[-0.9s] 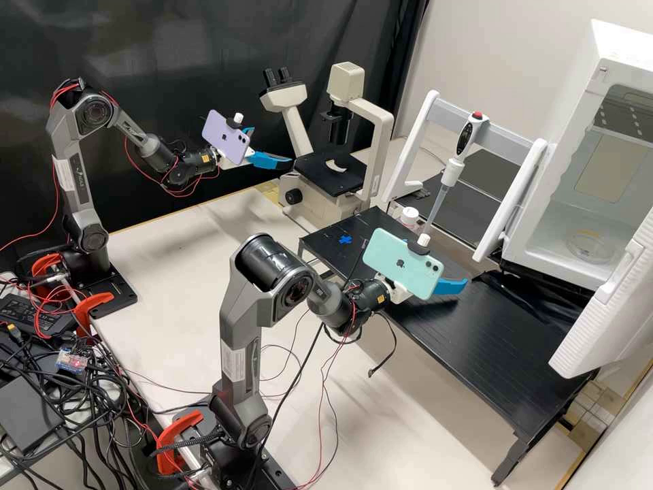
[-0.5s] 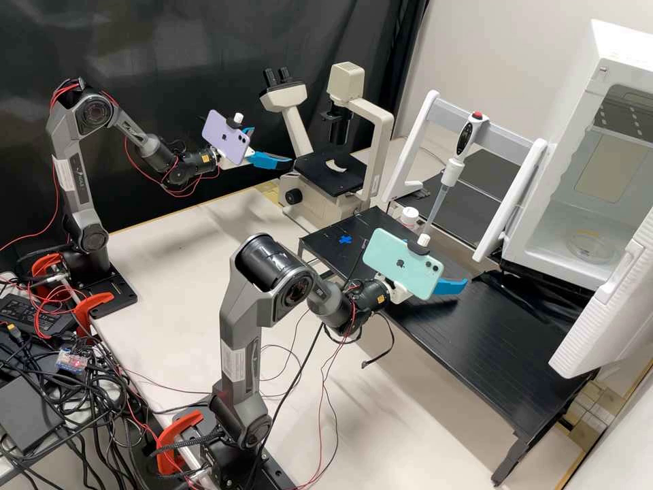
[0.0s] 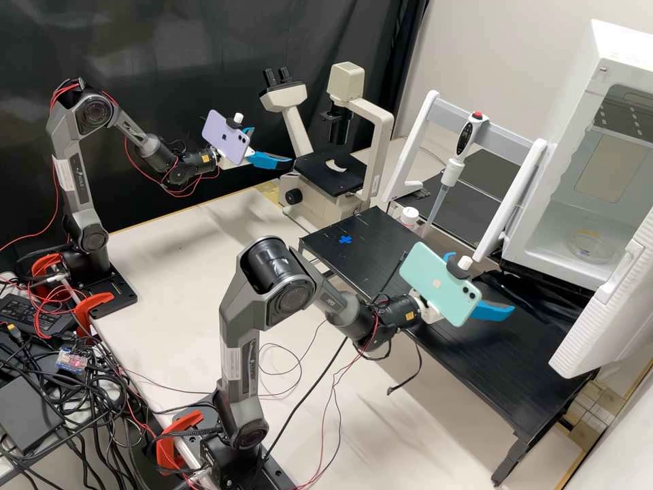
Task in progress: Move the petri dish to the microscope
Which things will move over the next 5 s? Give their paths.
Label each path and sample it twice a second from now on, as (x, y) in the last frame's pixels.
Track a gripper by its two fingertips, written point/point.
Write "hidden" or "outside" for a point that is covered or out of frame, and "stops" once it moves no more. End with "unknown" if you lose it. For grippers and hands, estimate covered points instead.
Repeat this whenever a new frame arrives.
clear petri dish: (590, 246) (590, 246) (590, 246) (590, 246) (590, 246) (590, 246) (590, 246) (568, 253) (546, 260) (523, 267) (444, 219)
robot's right gripper: (511, 309)/(461, 260) (568, 311)/(519, 257) (611, 288)/(558, 237) (629, 272)/(572, 230) (618, 264)/(583, 236) (618, 265)/(583, 237) (620, 268)/(585, 240) (615, 272)/(580, 244) (585, 280)/(548, 249) (553, 278)/(516, 245) (469, 220)/(430, 197)

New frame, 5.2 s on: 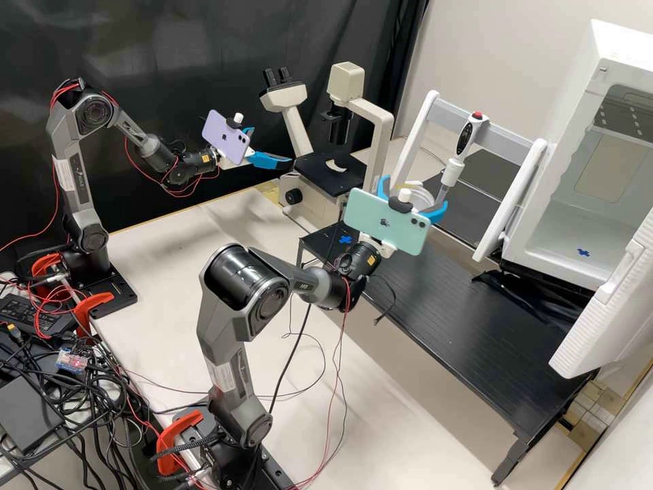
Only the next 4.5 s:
clear petri dish: (412, 199) (353, 172) (330, 158) hidden hidden hidden hidden hidden hidden (336, 162)
robot's right gripper: (438, 203)/(398, 183) (374, 166)/(333, 158) (342, 154)/(303, 150) (353, 174)/(319, 166) (358, 174)/(325, 165) (353, 175)/(322, 166) (366, 178)/(317, 164) (357, 177)/(308, 164) (352, 183)/(301, 173) (363, 192)/(306, 187)

